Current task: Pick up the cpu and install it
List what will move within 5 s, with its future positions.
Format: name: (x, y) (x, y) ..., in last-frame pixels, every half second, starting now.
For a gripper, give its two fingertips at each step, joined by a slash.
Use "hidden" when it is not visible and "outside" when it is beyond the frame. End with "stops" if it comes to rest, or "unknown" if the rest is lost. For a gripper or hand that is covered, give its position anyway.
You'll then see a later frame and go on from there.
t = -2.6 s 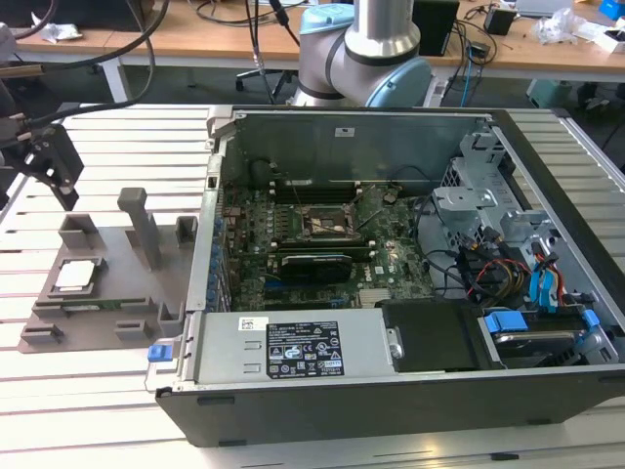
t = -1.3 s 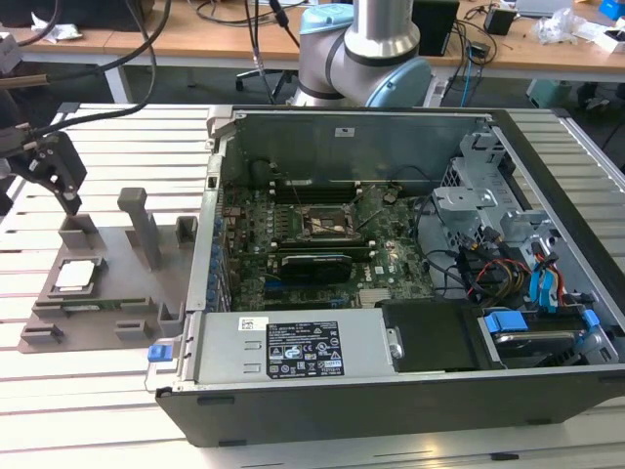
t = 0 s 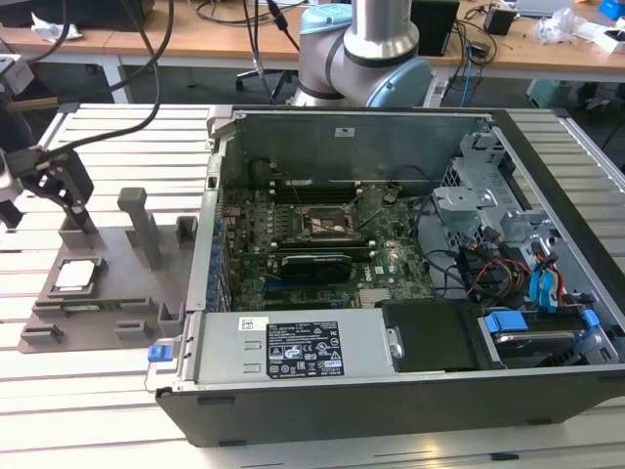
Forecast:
gripper: (81, 225)/(21, 225) (82, 226)/(22, 226) (82, 228)/(23, 227) (84, 230)/(24, 230) (85, 231)/(26, 231) (86, 235)/(28, 234) (88, 238)/(31, 238) (90, 240)/(33, 240) (91, 242)/(34, 242) (92, 244)/(36, 244) (93, 246)/(37, 246)

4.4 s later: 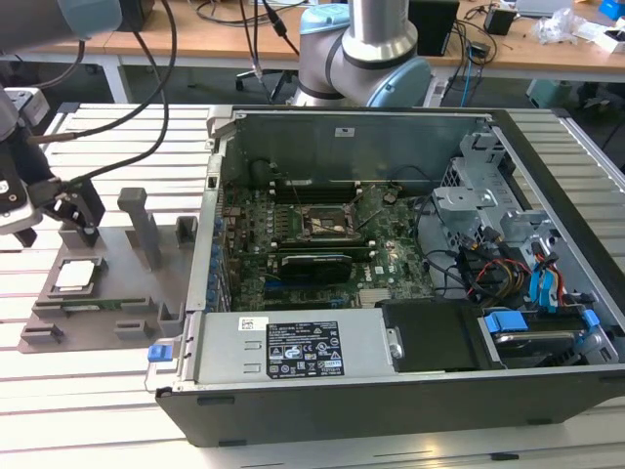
gripper: (92, 243)/(35, 243) (93, 245)/(37, 245) (95, 249)/(39, 249) (96, 251)/(41, 251) (97, 252)/(42, 252) (98, 254)/(43, 254) (98, 255)/(44, 255) (99, 256)/(45, 256) (100, 258)/(46, 258) (102, 260)/(48, 260) (103, 262)/(49, 262)

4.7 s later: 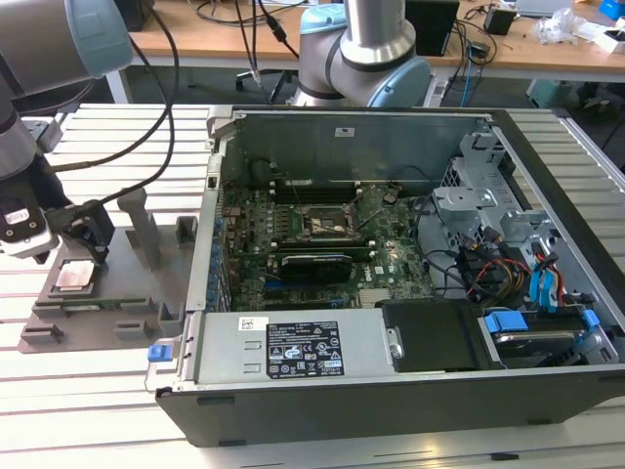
gripper: (102, 261)/(48, 261) (103, 263)/(50, 263) (105, 265)/(52, 265) (106, 267)/(53, 267) (106, 268)/(54, 268) (107, 269)/(55, 269) (108, 270)/(56, 270) (109, 272)/(58, 272) (109, 273)/(58, 273) (107, 280)/(55, 280) (106, 280)/(54, 280)

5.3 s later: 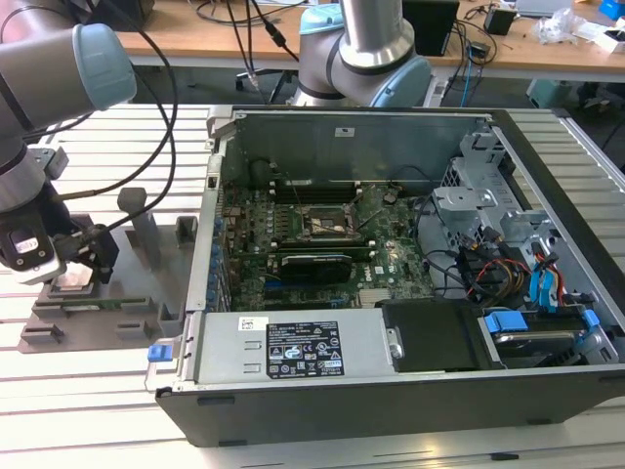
silver square CPU chip: (75, 274) (75, 274) (76, 274) (76, 274) (76, 275) (74, 271) (70, 267) (65, 262) (61, 256) (57, 251) (52, 246)
gripper: (106, 280)/(54, 280) (106, 280)/(54, 280) (102, 281)/(60, 281) (98, 282)/(66, 282) (98, 282)/(66, 282) (96, 278)/(63, 278) (93, 274)/(60, 274) (89, 269)/(56, 269) (85, 263)/(51, 263) (82, 257)/(47, 257) (78, 251)/(42, 251)

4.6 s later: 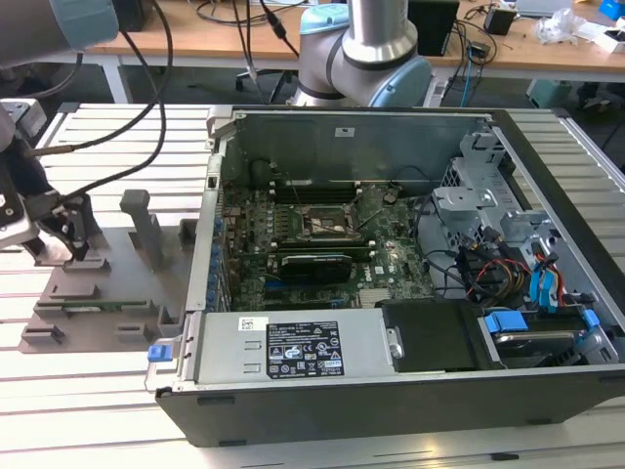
silver square CPU chip: (56, 250) (51, 245) (46, 239) (41, 233) (37, 226) (31, 218) (23, 208) (14, 192) (6, 180) (2, 169) (0, 159)
gripper: (81, 256)/(46, 256) (77, 250)/(41, 250) (73, 243)/(36, 243) (69, 238)/(32, 238) (65, 232)/(27, 232) (61, 225)/(22, 225) (55, 216)/(15, 216) (46, 202)/(5, 202) (38, 189)/outside (30, 178)/outside (23, 168)/outside

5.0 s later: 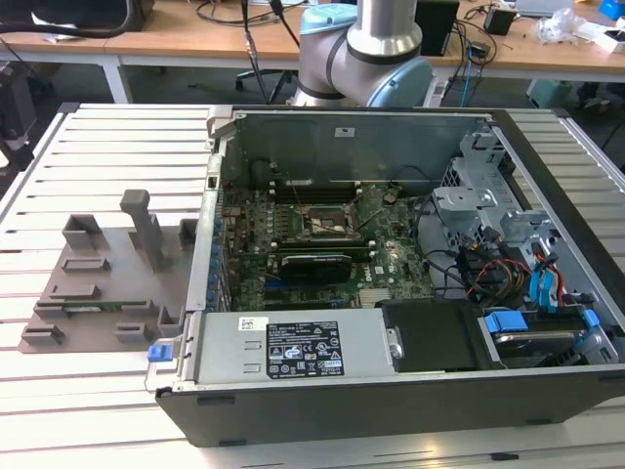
silver square CPU chip: (0, 159) (2, 159) (4, 158) (6, 158) (12, 157) (21, 157) (32, 157) (49, 157) (64, 157) (79, 157) (93, 157)
gripper: (23, 168)/outside (23, 167)/outside (27, 167)/outside (35, 167)/outside (45, 167)/outside (54, 167)/(9, 167) (67, 167)/(22, 167) (79, 167)/(34, 167) (97, 167)/(52, 167) (115, 167)/(71, 167) (125, 167)/(81, 167)

